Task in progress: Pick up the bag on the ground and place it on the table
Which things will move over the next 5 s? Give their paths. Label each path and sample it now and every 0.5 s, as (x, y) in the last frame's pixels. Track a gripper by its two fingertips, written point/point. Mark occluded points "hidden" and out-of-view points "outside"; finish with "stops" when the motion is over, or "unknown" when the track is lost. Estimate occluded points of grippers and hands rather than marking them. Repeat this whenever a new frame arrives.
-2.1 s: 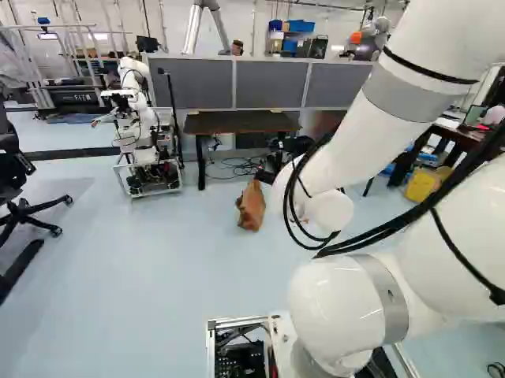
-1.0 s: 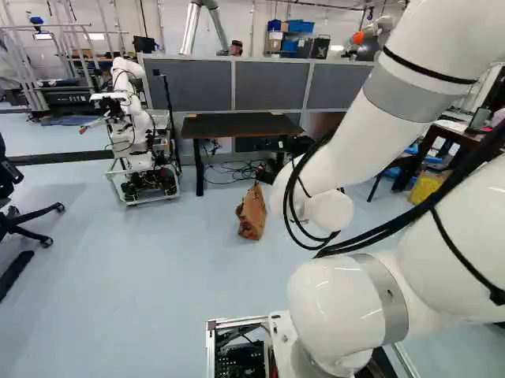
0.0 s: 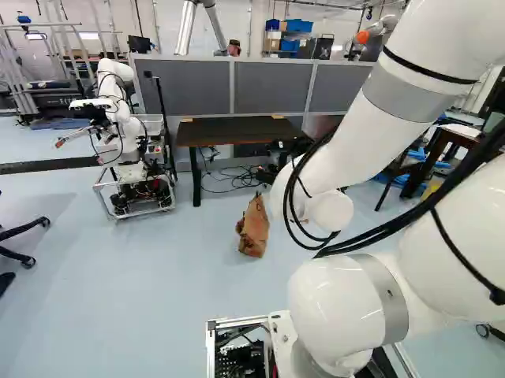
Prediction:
brown paper bag: (253, 228) (258, 236) (270, 247) (273, 255) (274, 261) stops
robot's right gripper: (261, 170)/(295, 168) (261, 170)/(295, 168) (261, 170)/(295, 168) (261, 170)/(295, 168) (261, 169)/(295, 167) (260, 166)/(293, 165) (258, 164)/(290, 163) (257, 168)/(287, 167) (258, 174)/(287, 175) (257, 181)/(285, 183) (255, 188)/(282, 191)

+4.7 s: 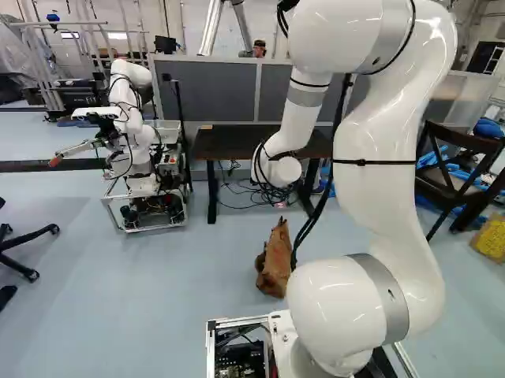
robot's right gripper: (257, 184)/(284, 186) (255, 191)/(281, 193) (253, 198)/(279, 200) (253, 207)/(279, 209) (253, 213)/(279, 216) (255, 220)/(280, 223) (256, 226)/(281, 229) (257, 231)/(281, 234) (257, 233)/(280, 241) (257, 237)/(279, 247) (256, 242)/(278, 251)

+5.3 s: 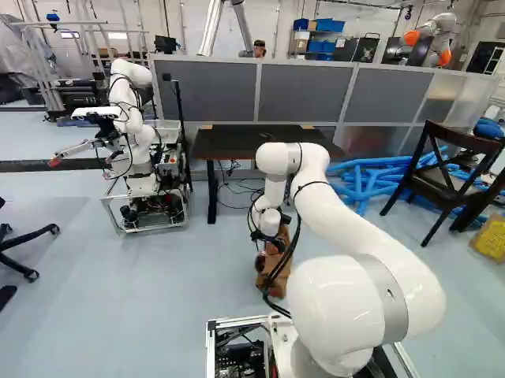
brown paper bag: (274, 261) (272, 262) (268, 259) (266, 258) (259, 257) (259, 254) (259, 251) (259, 247) (260, 243) (260, 239) (260, 236)
robot's right gripper: (256, 244)/(277, 254) (258, 248)/(275, 256) (266, 253)/(266, 253) (266, 251)/(267, 251) (267, 249)/(268, 249) (268, 245)/(268, 245) (268, 241)/(268, 241) (268, 236)/(268, 236) (267, 232)/(268, 232) (268, 227)/(269, 228) (268, 225)/(269, 225)

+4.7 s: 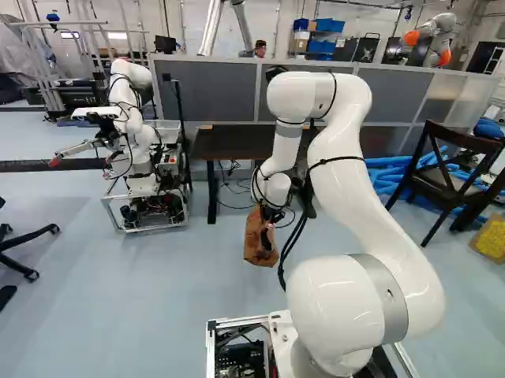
brown paper bag: (260, 237) (260, 235) (260, 232) (259, 226) (259, 222) (259, 219) (259, 216) (259, 212) (259, 208) (259, 203) (259, 195)
robot's right gripper: (268, 226)/(269, 226) (268, 224)/(269, 224) (268, 220)/(269, 220) (268, 213)/(269, 213) (268, 208)/(269, 209) (268, 208)/(269, 208) (268, 205)/(269, 206) (268, 198)/(269, 198) (267, 192)/(268, 192) (267, 186)/(268, 186) (267, 180)/(268, 180)

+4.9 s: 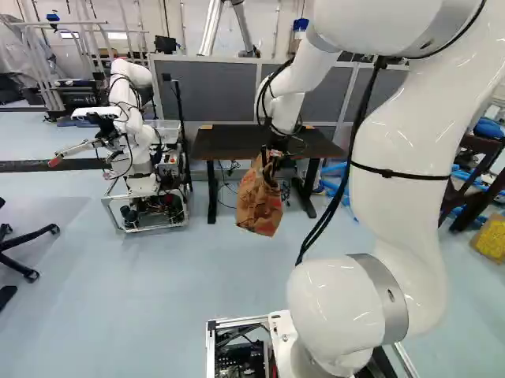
brown paper bag: (259, 197) (259, 190) (259, 183) (260, 176) (260, 168) (260, 161) (260, 153) stops
robot's right gripper: (267, 181)/(268, 181) (267, 175)/(268, 175) (267, 166)/(268, 167) (267, 159)/(268, 160) (267, 151)/(268, 152) (267, 143)/(268, 144) (267, 136)/(269, 136) stops

